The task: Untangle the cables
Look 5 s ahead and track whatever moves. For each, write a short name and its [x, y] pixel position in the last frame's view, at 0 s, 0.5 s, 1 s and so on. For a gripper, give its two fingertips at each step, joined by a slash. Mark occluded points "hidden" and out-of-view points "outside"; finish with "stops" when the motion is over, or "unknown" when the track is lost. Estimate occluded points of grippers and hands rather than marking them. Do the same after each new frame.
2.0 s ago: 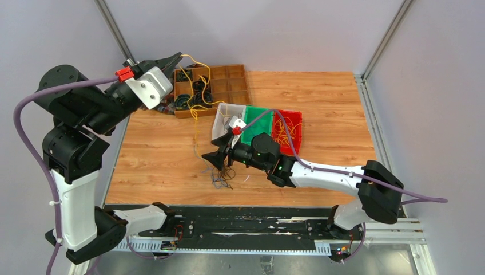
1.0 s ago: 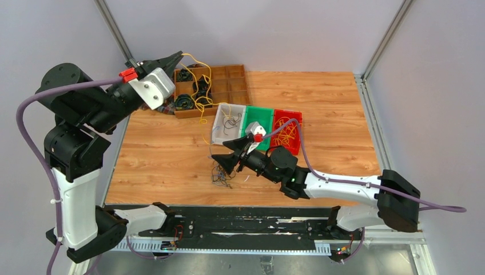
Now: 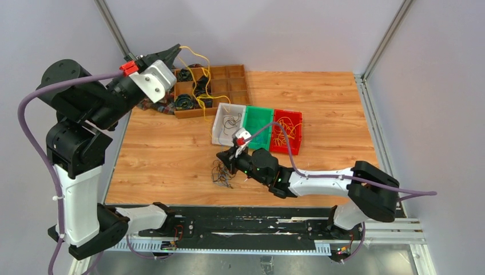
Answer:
yellow cable: [201, 81] [193, 67] [201, 107] [213, 107] [212, 101] [210, 110] [211, 110] [208, 95] [209, 108] [218, 110] [241, 133]
blue cable: [222, 175] [223, 174] [233, 170] [236, 167] stops
robot's left gripper: [180, 45]/[180, 46] [165, 23]/[165, 23] [192, 69]/[192, 70] [202, 84]/[202, 85] [202, 85]/[202, 85] [200, 78]/[201, 79] [204, 78]/[204, 78] [195, 76]/[195, 76] [196, 69]/[196, 69] [199, 73]/[199, 73] [240, 88]/[240, 88]
robot's right gripper: [216, 154]/[217, 154] [221, 166]/[225, 162] [221, 142]/[233, 126] [216, 128]/[226, 110] [198, 112]/[203, 105] [206, 127]/[206, 126] [214, 137]/[216, 135] [222, 138]/[229, 130] [234, 135]/[236, 133] [240, 132]/[250, 122] [283, 117]/[296, 114]

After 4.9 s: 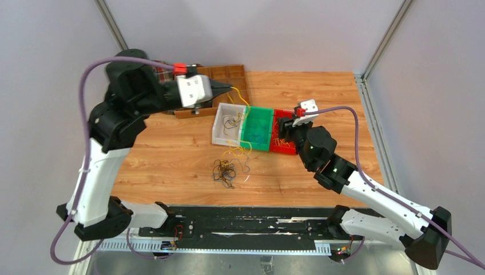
yellow cable: [237, 133] [272, 129] [286, 129] stops
robot's left gripper: [234, 87]/[234, 87] [285, 92]/[285, 92] [289, 90]/[289, 90] [289, 103]/[289, 103] [295, 121]/[295, 122] [287, 124]/[287, 129] [277, 100]/[279, 123] [219, 132]/[226, 151] [237, 148]/[238, 163] [241, 161]/[241, 162] [234, 141]/[234, 141]
robot's right gripper: [279, 117]/[291, 113] [315, 116]/[327, 118] [322, 119]/[332, 122] [326, 122]/[336, 126] [342, 126]/[352, 131] [340, 128]/[349, 134] [336, 122]/[346, 127] [300, 123]/[311, 125] [290, 129]/[300, 129] [291, 129]/[298, 129] [279, 128]/[290, 127]

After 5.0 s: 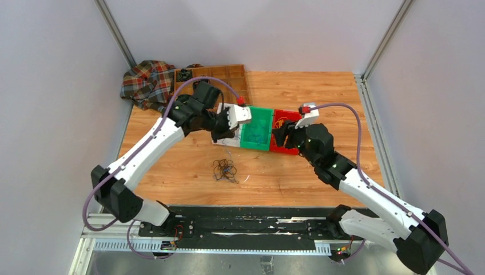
blue cable: [228, 163] [222, 141] [216, 118] [212, 101] [237, 112] [256, 121] [257, 128] [257, 131] stops
dark brown cable: [225, 170] [226, 167] [227, 164] [228, 161] stops
dark brown cable: [226, 172] [227, 168] [227, 165] [228, 162] stops
robot's left gripper: [234, 137]/[234, 137] [225, 116]/[225, 116] [219, 105]/[219, 106] [205, 84]/[205, 84] [237, 100]/[237, 100] [263, 95]/[263, 95] [268, 98]/[268, 98] [263, 122]/[263, 123] [259, 120]/[263, 132] [238, 106]/[244, 127] [216, 149]/[225, 161]
robot's right gripper: [273, 130]/[284, 127] [234, 146]/[244, 136] [214, 145]/[224, 133] [214, 147]/[223, 137] [269, 126]/[285, 123] [301, 125]/[317, 127] [304, 127]/[319, 129] [304, 130]/[319, 131] [303, 128]/[317, 129] [300, 124]/[314, 125] [296, 126]/[308, 126]

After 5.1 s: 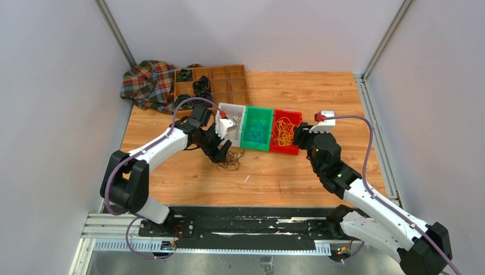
dark brown cable: [230, 160] [230, 160] [221, 160] [211, 160] [211, 163] [214, 165] [219, 163] [230, 159] [226, 155] [216, 152] [209, 149]
dark brown cable: [230, 160] [231, 161] [221, 163] [211, 164] [211, 167] [215, 173] [219, 175] [233, 174] [229, 169] [218, 162] [210, 158]
robot's left gripper: [217, 149]/[226, 161] [223, 157]/[224, 159] [220, 151]/[220, 152] [212, 151]/[212, 151] [211, 150]/[211, 150] [212, 150]/[212, 150] [213, 144]/[215, 153] [220, 142]/[225, 158] [232, 141]/[235, 151] [227, 134]/[228, 134] [227, 123]/[227, 123]
robot's right gripper: [296, 126]/[307, 126] [295, 125]/[303, 125] [276, 124]/[287, 122] [230, 147]/[241, 137] [215, 155]/[225, 144] [212, 150]/[222, 141] [231, 131]/[231, 131] [235, 126]/[235, 126] [222, 120]/[223, 119] [229, 134]/[237, 127] [217, 152]/[224, 137]

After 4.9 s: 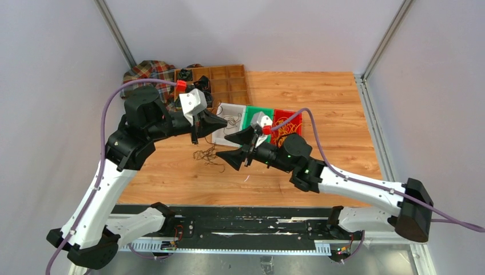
dark brown cable: [208, 148] [217, 153] [200, 118] [175, 60] [178, 80] [224, 121] [232, 122] [230, 127] stops
dark brown cable: [208, 157] [221, 166] [216, 166] [224, 185] [229, 189] stops
robot's left gripper: [227, 123]/[227, 123] [226, 119]/[226, 120] [221, 100]/[221, 100] [199, 48]/[200, 49] [202, 67]/[202, 67] [235, 95]/[235, 95] [244, 93]/[244, 93] [244, 97]/[244, 97] [238, 121]/[238, 122] [229, 117]/[234, 127] [231, 166]/[230, 179]
robot's right gripper: [216, 152]/[224, 137] [212, 143]/[218, 136] [210, 150]/[213, 146] [216, 169]/[221, 164] [218, 162]/[227, 156] [250, 122]/[260, 119] [271, 129]/[282, 127] [274, 129]/[284, 128] stops

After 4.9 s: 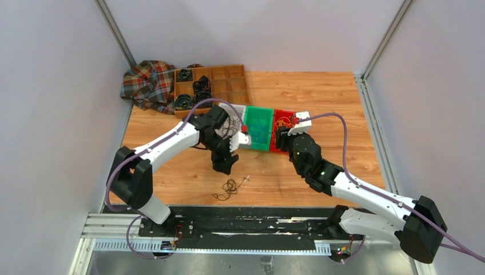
dark brown cable: [230, 188] [230, 188] [230, 185] [232, 161] [230, 156] [231, 156] [231, 157] [233, 146] [229, 137] [227, 134] [226, 133]
robot's left gripper: [230, 161]/[230, 174] [235, 176]/[233, 185] [233, 177]/[233, 177] [233, 145]/[233, 145] [230, 145]/[230, 145] [230, 149]/[230, 149] [230, 146]/[230, 146] [234, 135]/[234, 135] [227, 105]/[228, 105] [222, 98]/[222, 98] [222, 100]/[223, 100]
robot's right gripper: [277, 129]/[288, 128] [279, 131]/[289, 129] [279, 130]/[289, 128] [246, 142]/[258, 134] [232, 150]/[243, 141] [235, 143]/[245, 136] [226, 145]/[237, 137] [228, 149]/[234, 145] [235, 159]/[243, 156] [240, 155]/[252, 149] [228, 135]/[241, 122]

